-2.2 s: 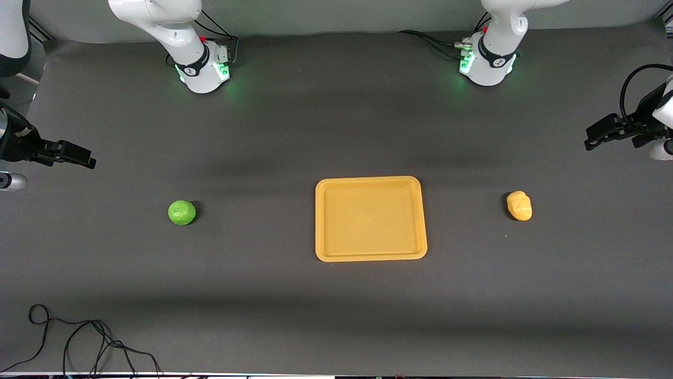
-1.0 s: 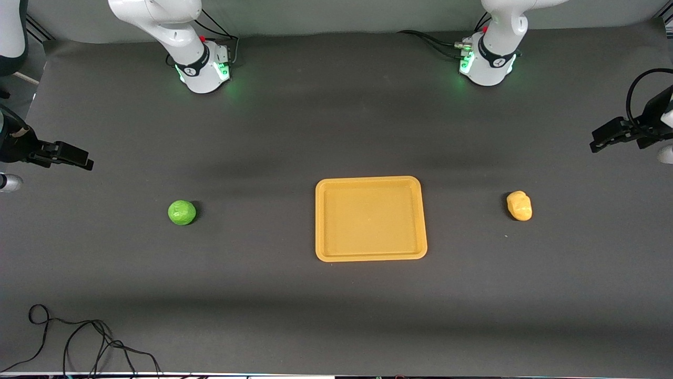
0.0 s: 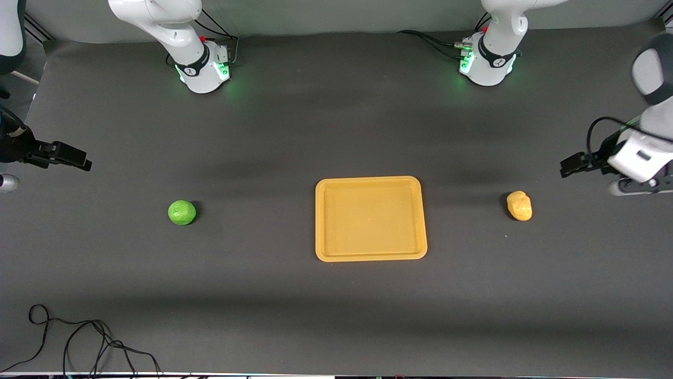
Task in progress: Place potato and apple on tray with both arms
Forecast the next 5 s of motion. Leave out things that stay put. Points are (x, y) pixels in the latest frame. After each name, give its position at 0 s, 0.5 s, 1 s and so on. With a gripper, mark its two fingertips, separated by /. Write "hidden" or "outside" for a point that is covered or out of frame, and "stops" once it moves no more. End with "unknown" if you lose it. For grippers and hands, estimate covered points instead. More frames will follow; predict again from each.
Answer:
yellow potato: (519, 205) (519, 205) (519, 205) (519, 205) (521, 205) (524, 196) (477, 182) hidden hidden hidden hidden
robot's left gripper: (564, 174)/(601, 171) (534, 201)/(566, 199) (513, 211)/(541, 209) (509, 208)/(534, 206) (509, 208)/(527, 207) (528, 198)/(549, 198) (465, 183)/(489, 185) (393, 202)/(412, 201) (393, 206)/(411, 204) (395, 212)/(412, 210) (391, 213)/(417, 209)

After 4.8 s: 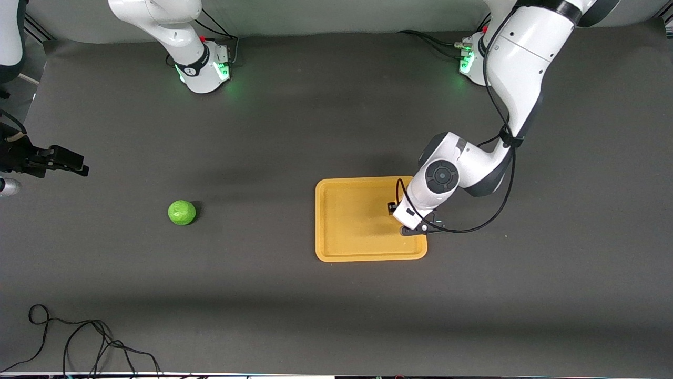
green apple: (182, 213) (182, 213) (182, 213) (182, 213) (182, 213) (182, 213) (176, 217) (139, 207) (175, 206) (274, 207) (348, 202)
robot's left gripper: (395, 213)/(414, 210) (392, 215)/(419, 211) (442, 218)/(476, 211) (542, 206)/(580, 203) (554, 176)/(593, 172) (574, 175)/(614, 168) (577, 175)/(617, 168) stops
robot's right gripper: (46, 174)/(86, 172) (52, 176)/(91, 174) (98, 186)/(133, 183) (144, 205)/(173, 203) (161, 215)/(188, 213) (169, 214)/(194, 211) (166, 220)/(187, 218) (118, 205)/(143, 202) (156, 212)/(185, 207) (265, 213)/(294, 213) (341, 194)/(366, 195)

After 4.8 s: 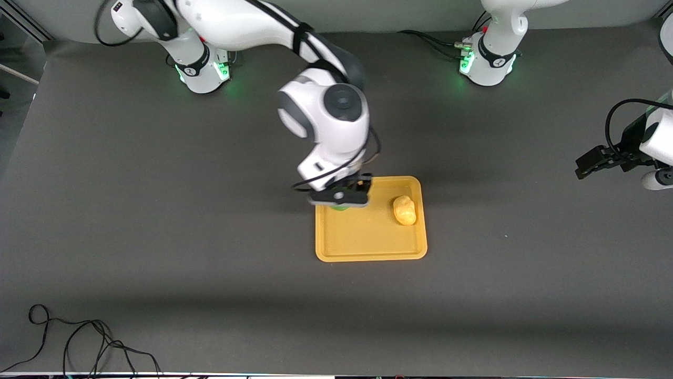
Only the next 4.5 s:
green apple: (342, 197) (361, 212) (360, 215) (360, 218) stops
robot's right gripper: (326, 196)/(352, 197) (350, 210)/(373, 211) (351, 217)/(372, 218) (349, 218)/(371, 219) (343, 216)/(372, 218) (290, 197)/(327, 200) (173, 192)/(215, 193) (78, 175)/(120, 175) (43, 168)/(84, 169) (45, 164)/(85, 165)

